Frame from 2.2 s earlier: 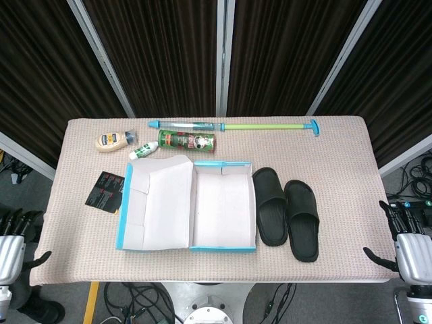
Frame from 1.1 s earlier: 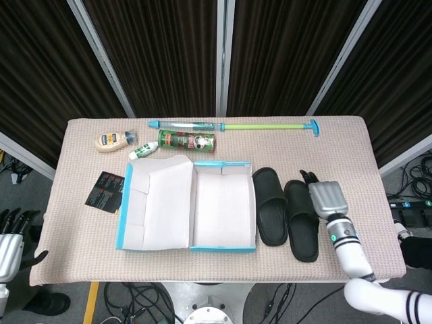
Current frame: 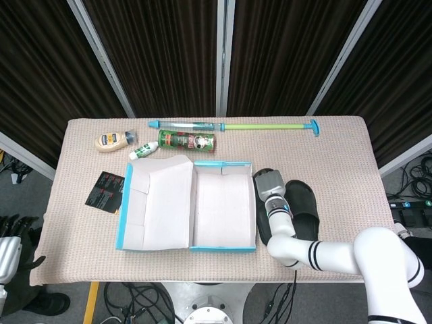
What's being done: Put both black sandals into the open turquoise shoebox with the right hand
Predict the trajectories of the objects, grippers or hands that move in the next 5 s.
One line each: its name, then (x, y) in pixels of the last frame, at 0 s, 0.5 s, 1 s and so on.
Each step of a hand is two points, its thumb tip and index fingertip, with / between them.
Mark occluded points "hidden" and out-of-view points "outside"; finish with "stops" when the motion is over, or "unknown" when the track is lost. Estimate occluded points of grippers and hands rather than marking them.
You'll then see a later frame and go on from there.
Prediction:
black sandal: (270, 206) (269, 205) (269, 197) (269, 188) (256, 189) (226, 197) (211, 198) (201, 200) (201, 202) (203, 205) (207, 208)
turquoise shoebox: (186, 205) (186, 205) (186, 205) (186, 205) (186, 205) (186, 205) (186, 205) (186, 205) (184, 207) (185, 211) (187, 215)
right robot hand: (266, 198)/(262, 178) (266, 198)/(263, 177) (271, 191)/(267, 168) (278, 185)/(271, 155) (269, 187)/(258, 153) (240, 193)/(224, 161) (224, 195)/(212, 164) (214, 197)/(204, 169) (213, 200)/(203, 172) (215, 202)/(203, 173) (217, 205)/(201, 175)

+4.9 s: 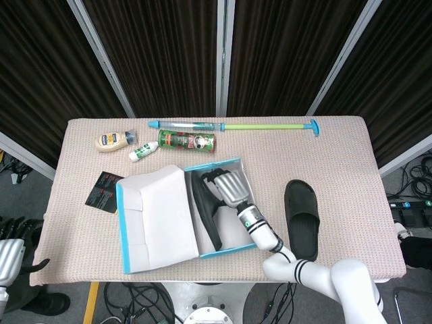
black sandal: (302, 220) (302, 220) (302, 220) (302, 220) (302, 220) (302, 220) (301, 218) (298, 208) (280, 190) (238, 190) (226, 196)
right robot hand: (217, 204)/(202, 177) (217, 208)/(198, 168) (222, 211)/(203, 168) (266, 196)/(261, 155) (303, 215)/(302, 184) (305, 214)/(298, 184) (305, 212)/(298, 184) (306, 202)/(299, 173) (297, 188)/(287, 155) (254, 186)/(240, 156) (240, 190)/(228, 162)

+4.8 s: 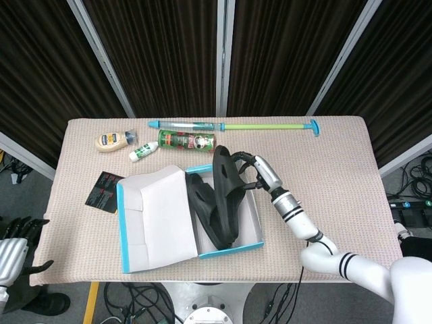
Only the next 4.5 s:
black sandal: (227, 192) (224, 202) (225, 204) (229, 204) (229, 204) (229, 204) (230, 205) stops
left robot hand: (53, 261)/(49, 221) (53, 262)/(50, 221) (53, 261)/(50, 221) (55, 259)/(51, 219) (55, 259)/(51, 219) (53, 261)/(49, 221) (53, 261)/(50, 221) (54, 260)/(51, 220) (54, 257)/(50, 216) (50, 250)/(42, 210)
right robot hand: (243, 187)/(230, 158) (236, 196)/(225, 167) (237, 199)/(224, 169) (244, 205)/(227, 163) (240, 206)/(221, 165) (225, 210)/(203, 176) (226, 212)/(207, 181) (234, 210)/(212, 174) (265, 195)/(250, 164) (347, 222)/(352, 188)

